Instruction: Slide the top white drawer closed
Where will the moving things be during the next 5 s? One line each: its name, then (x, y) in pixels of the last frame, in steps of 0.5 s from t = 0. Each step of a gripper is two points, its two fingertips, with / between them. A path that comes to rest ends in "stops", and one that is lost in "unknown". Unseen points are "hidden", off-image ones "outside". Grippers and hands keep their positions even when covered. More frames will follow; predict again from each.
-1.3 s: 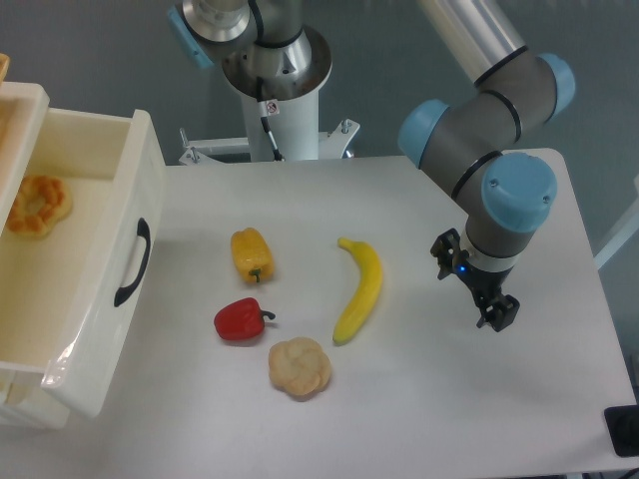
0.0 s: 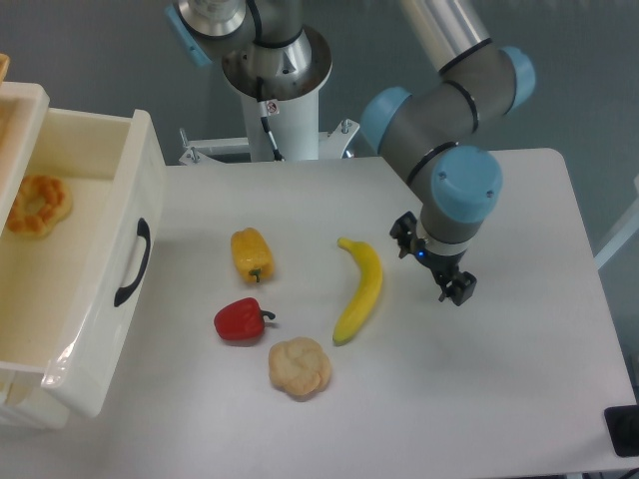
white drawer with black handle: (72, 255) (72, 255) (72, 255) (72, 255) (72, 255) (72, 255) (70, 255) (63, 253) (51, 250) (38, 248) (24, 246)
orange ring-shaped pastry: (38, 206) (38, 206) (38, 206) (38, 206) (38, 206) (38, 206) (37, 206) (29, 204) (14, 203) hidden hidden
gripper: (443, 292)/(407, 252) (391, 296)/(357, 270) (312, 292)/(307, 289) (234, 292)/(234, 292) (190, 271)/(190, 271) (167, 267)/(167, 267) (153, 257)/(153, 257) (143, 252)/(143, 252) (130, 247)/(130, 247) (113, 242)/(113, 242) (92, 236)/(92, 236)

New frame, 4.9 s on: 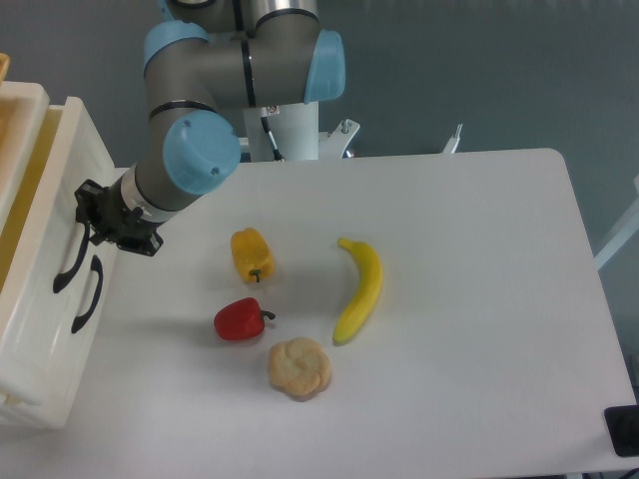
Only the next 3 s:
white drawer with black handle: (26, 246) (14, 245) stops
gripper: (95, 237)/(95, 237) (79, 241)/(79, 241) (75, 239)/(75, 239) (78, 245)/(76, 243) (148, 273)/(122, 256) (303, 281)/(243, 257) (446, 272)/(386, 252)

